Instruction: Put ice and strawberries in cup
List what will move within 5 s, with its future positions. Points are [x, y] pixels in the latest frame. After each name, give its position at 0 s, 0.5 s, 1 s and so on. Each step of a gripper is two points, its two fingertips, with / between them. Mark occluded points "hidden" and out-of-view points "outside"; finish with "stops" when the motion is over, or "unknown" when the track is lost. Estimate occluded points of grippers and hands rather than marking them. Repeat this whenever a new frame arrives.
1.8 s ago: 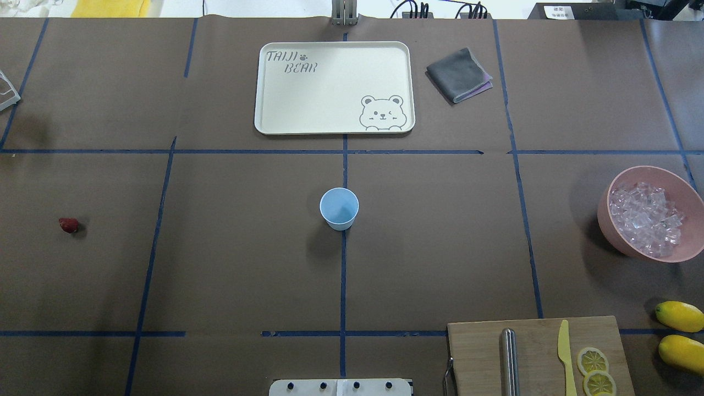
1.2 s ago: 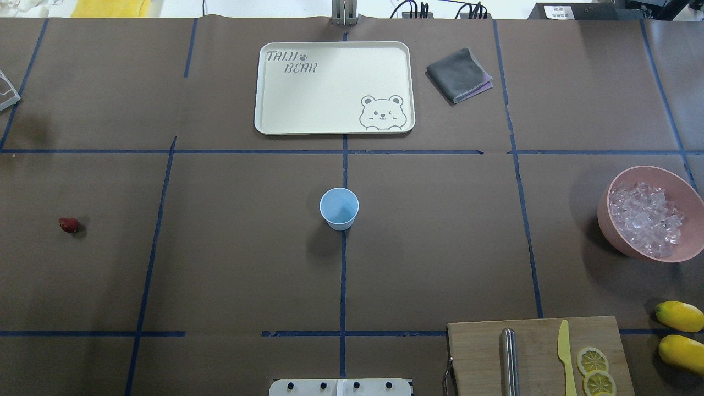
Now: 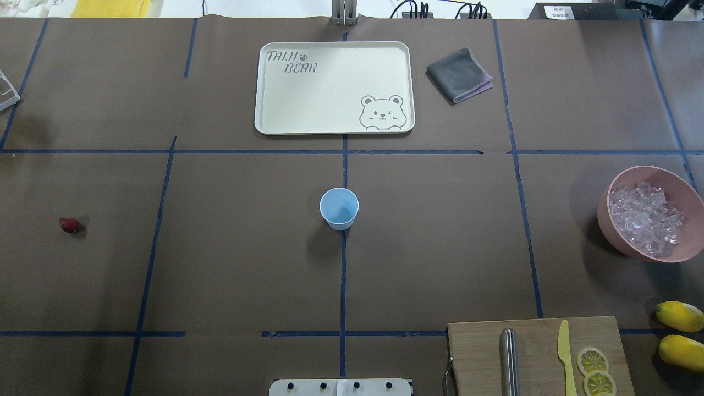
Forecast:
robot's right gripper: outside [693, 210]/outside [668, 222]/outside [663, 228]/[699, 222] [664, 231]/[696, 226] [663, 232]/[694, 226] [662, 230]/[690, 225] [659, 231]/[687, 225] [664, 231]/[678, 227] [667, 230]/[676, 227] [674, 230]/[683, 227]

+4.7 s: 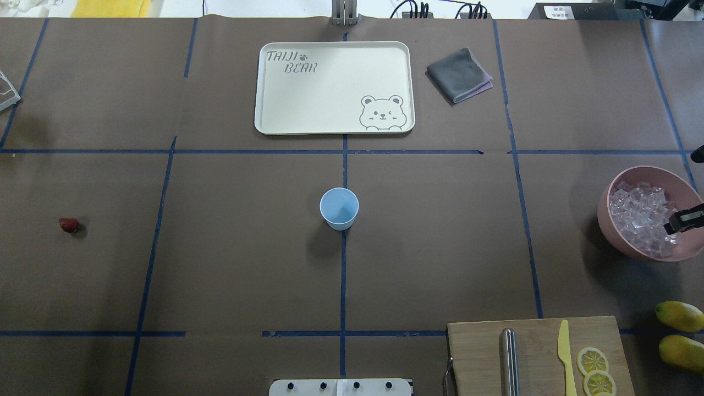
clear ice cube: [670, 234] [676, 231] [605, 202] [523, 180] [440, 192] [358, 204] [333, 207] [333, 210] [335, 215] stops
robot's right gripper: [669, 230]/[678, 227] [676, 226]/[686, 223] [630, 191]/[640, 191] [503, 174]/[513, 178] [393, 196]/[403, 200] [347, 208]/[357, 212] [333, 204]/[343, 208] [326, 200]/[353, 210] [334, 193]/[369, 206] [440, 177]/[477, 191] [545, 186]/[583, 193]

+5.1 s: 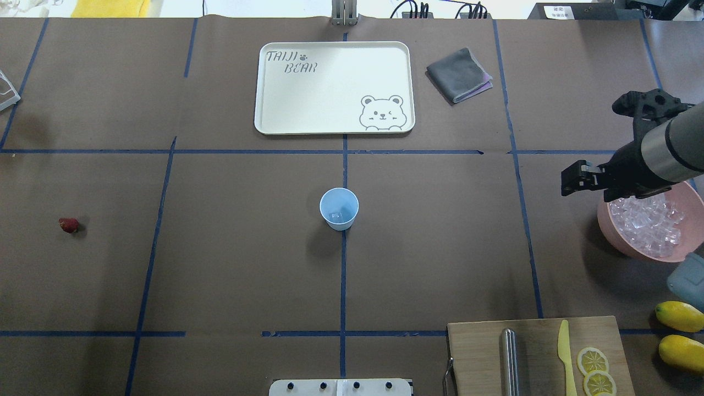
robot's right gripper: [565, 190]/[604, 196] [620, 199]/[661, 197] [626, 202]/[662, 199] [627, 207]/[663, 204] [627, 211]/[662, 208] [629, 213]/[663, 210] [626, 217]/[660, 214] [628, 221]/[656, 218] [628, 223]/[653, 221] [634, 224]/[646, 223] [633, 222]/[643, 220]

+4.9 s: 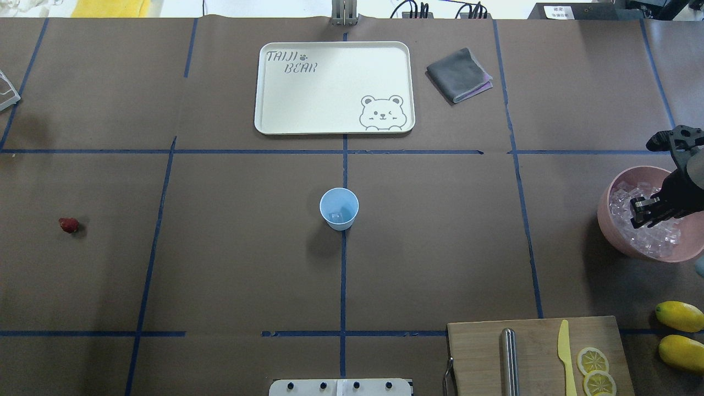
clear ice cube: [637, 224] [624, 211] [530, 186] [428, 191] [355, 202] [342, 206] [337, 208] stops
robot's right gripper: [635, 223]/[645, 222] [622, 210]/[633, 209] [524, 182]/[535, 186] [387, 189]/[397, 194] [342, 198]/[351, 203] [336, 202]/[346, 207] [331, 199]/[351, 209] [346, 189]/[374, 203] [454, 157]/[484, 171] [577, 165]/[609, 170] [649, 186]/[681, 183]

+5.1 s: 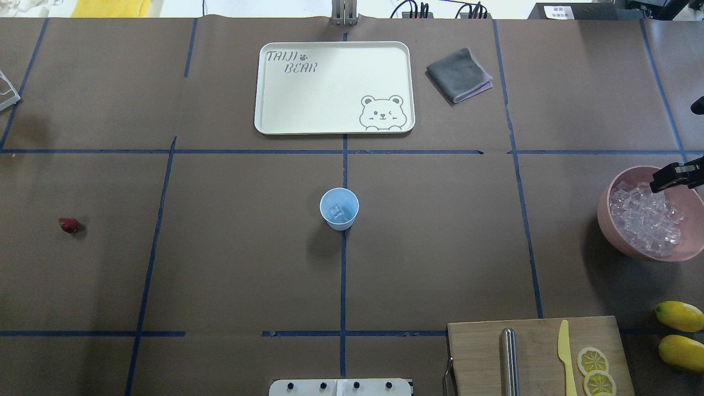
robot's right gripper: [653, 188]/[686, 183] [655, 190]/[688, 186] [651, 197]/[683, 192] [643, 206]/[674, 200] [643, 209]/[674, 203] [644, 209]/[672, 203] [637, 204]/[664, 198] [638, 205]/[665, 199] [641, 204]/[662, 199] [644, 200]/[654, 198] [623, 181]/[634, 180]

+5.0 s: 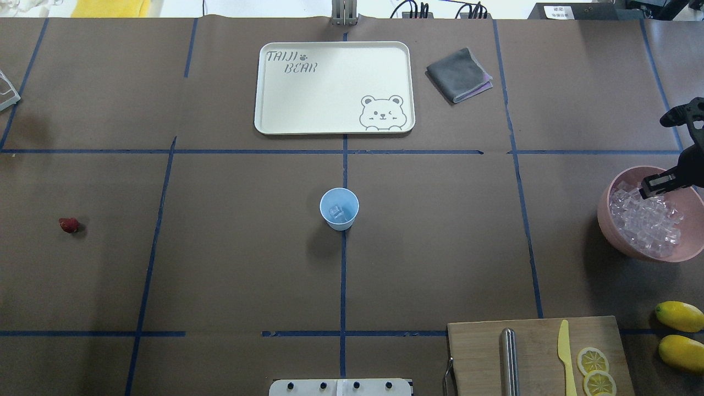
clear ice cube: [646, 197] [503, 183] [377, 186] [333, 204] [333, 208] stops
robot's left gripper: outside outside outside outside outside outside outside [33, 219]/[77, 220] [54, 227]/[97, 228] stops
robot's right gripper: [625, 181]/[635, 180] [488, 180]/[499, 183] [369, 184]/[380, 189] [327, 198]/[336, 203] [328, 202]/[339, 206] [323, 192]/[353, 206] [399, 160]/[442, 183] [508, 170]/[554, 186] [528, 175]/[575, 187] stops

